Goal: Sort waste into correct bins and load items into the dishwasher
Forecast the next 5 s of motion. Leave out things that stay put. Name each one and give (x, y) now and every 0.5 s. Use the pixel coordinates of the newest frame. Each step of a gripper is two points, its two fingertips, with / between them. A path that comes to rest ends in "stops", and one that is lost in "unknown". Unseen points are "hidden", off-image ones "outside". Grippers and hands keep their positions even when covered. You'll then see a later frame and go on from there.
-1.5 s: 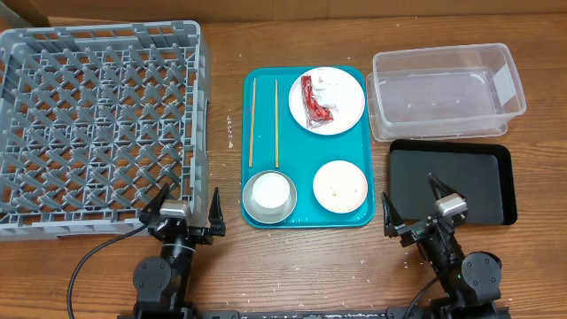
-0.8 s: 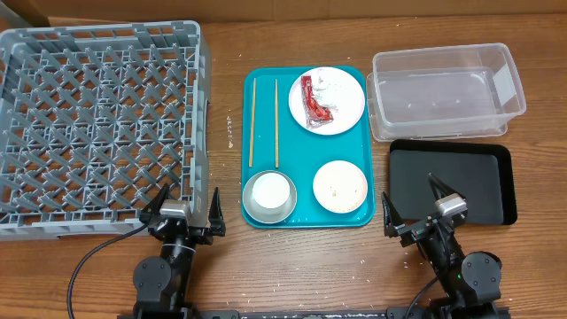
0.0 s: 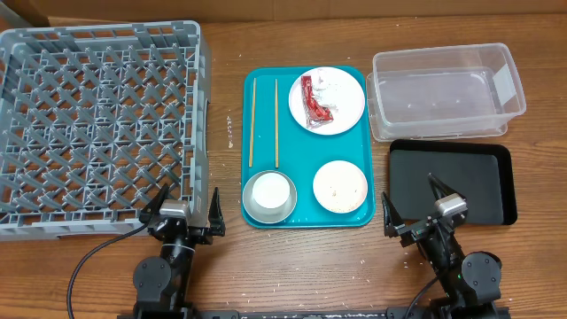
crumpled white napkin: (329, 92) (329, 92) (329, 92) (329, 92) hidden (329, 92) (329, 92) (338, 59) (400, 88) (415, 95) (416, 93)
robot's left gripper: (169, 185)/(215, 189) (170, 173)/(220, 184) (166, 158)/(217, 165) (195, 141)/(238, 142) (182, 112)/(232, 124) (154, 142)/(217, 171) (165, 173)/(222, 193) (168, 184)/(223, 203) (169, 189)/(224, 207) stops
robot's right gripper: (384, 192)/(427, 175) (381, 195)/(420, 174) (388, 164)/(428, 157) (350, 124)/(385, 125) (314, 92)/(355, 91) (319, 92)/(336, 90) (340, 104)/(340, 104) (345, 72)/(345, 72) (383, 67)/(410, 70) (299, 94)/(325, 87) (325, 114)/(325, 114)

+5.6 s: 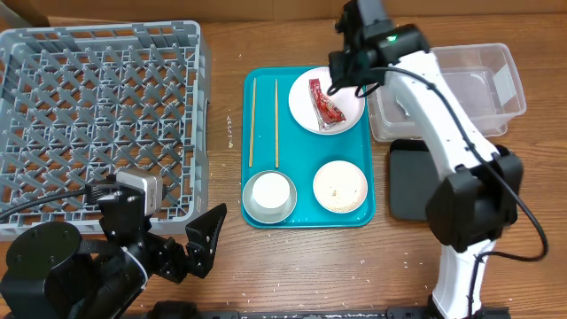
red wrapper: (325, 105) (326, 106) (331, 106) (350, 99) (395, 99) hidden (393, 98) stops
small pale pink bowl: (340, 187) (340, 187) (340, 187) (340, 187) (340, 187) (340, 187) (340, 187) (346, 191) (350, 194) (350, 194) (364, 189)
white rice grains: (338, 190) (338, 190) (338, 190) (338, 190) (338, 190) (338, 190) (338, 190) (345, 193) (349, 196) (349, 196) (364, 195)
robot's right gripper: (337, 73)/(344, 72) (308, 107)/(333, 101) (324, 114)/(324, 114) (356, 80)/(356, 80) (377, 79)/(398, 80) (327, 129)/(360, 126) (311, 163)/(339, 164) (320, 187)/(333, 188) (306, 186)/(344, 186) (314, 199)/(330, 198) (327, 190)/(327, 190)

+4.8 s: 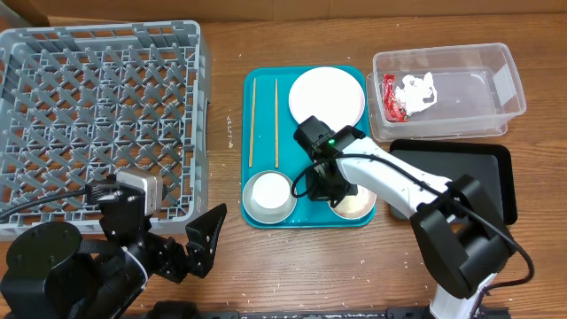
small pale pink bowl: (351, 194) (383, 181) (414, 167) (426, 152) (429, 154) (399, 164) (364, 166) (344, 164) (346, 161) hidden (346, 161)
white cup: (271, 191) (271, 191) (271, 191) (271, 191) (271, 191) (271, 191) (271, 191) (271, 191) (271, 191) (272, 192) (288, 151)
white rice grains: (349, 196) (386, 194) (424, 192) (427, 188) stops
robot's left gripper: (169, 189)/(224, 207) (169, 189)/(224, 207) (169, 189)/(224, 207) (169, 189)/(224, 207) (169, 189)/(224, 207) (169, 189)/(224, 207) (169, 189)/(224, 207) (169, 189)/(224, 207) (170, 185)/(223, 197) (172, 195)/(223, 201) (158, 170)/(210, 164)
robot's right gripper: (326, 195)/(327, 195) (355, 144)/(355, 144) (415, 148)/(415, 148) (430, 143)/(430, 143) (430, 143)/(430, 143) (397, 152)/(397, 152) (334, 170)/(334, 169) (318, 178)/(343, 173) (283, 180)/(302, 173) (286, 190)/(290, 189) (300, 163)/(300, 163)

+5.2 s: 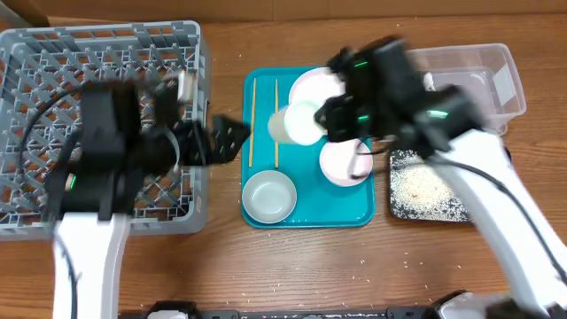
white cup: (297, 123) (299, 123) (289, 118) (279, 114) (233, 137) (163, 180) hidden hidden hidden hidden hidden
robot's left gripper: (214, 131)/(251, 128) (278, 127)/(277, 131) (290, 135)/(286, 144) (288, 130)/(285, 140) (204, 142)/(222, 131) (115, 205)/(143, 186) (119, 220)/(159, 190) (107, 140)/(149, 123) (114, 154)/(177, 158) (115, 150)/(177, 153) (115, 150)/(177, 153)
robot's right gripper: (318, 118)/(318, 118) (318, 115)/(318, 115) (312, 123)/(312, 123) (310, 129)/(316, 119) (362, 120)/(376, 116) (368, 133)/(392, 132) (367, 134)/(393, 134) (360, 133)/(390, 131) (338, 136)/(375, 127) (339, 141)/(376, 133) (353, 93)/(401, 71)

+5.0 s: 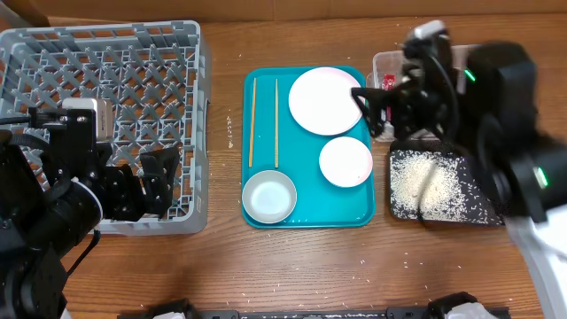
wooden chopstick: (276, 124) (276, 124) (276, 124) (276, 124) (276, 124) (276, 124) (276, 124) (243, 116) (201, 105) (181, 110) (189, 127)
robot's left gripper: (115, 150)/(177, 153) (116, 150)/(178, 154) (116, 150)/(178, 154) (116, 150)/(178, 154) (119, 141)/(180, 145) (221, 109)/(269, 107) (261, 127)/(296, 124) (276, 141)/(276, 141) (211, 98)/(211, 98) (177, 121)/(179, 121) (194, 98)/(220, 96)
robot's right gripper: (353, 93)/(401, 71) (407, 163)/(460, 147) (396, 186)/(444, 172) stops

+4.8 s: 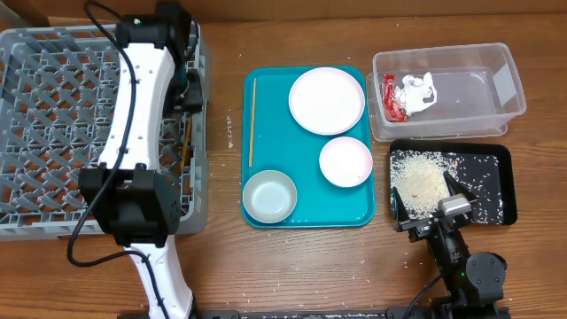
small pale pink bowl: (346, 161) (346, 161) (346, 161) (346, 161) (346, 161) (346, 161) (346, 161) (346, 161) (335, 164) (330, 166) (309, 148)
wooden chopstick: (252, 122) (252, 122) (252, 122) (254, 119) (228, 98) (181, 102) (182, 109) (182, 117) stops
robot's left gripper: (169, 112)/(194, 110) (235, 112)/(258, 112) (248, 136)/(265, 134) (260, 146)/(260, 146) (217, 103)/(217, 103) (174, 121)/(188, 121) (214, 108)/(235, 107) (317, 151)/(338, 156) (316, 173)/(326, 175) (290, 146)/(314, 148) (298, 164)/(298, 164)

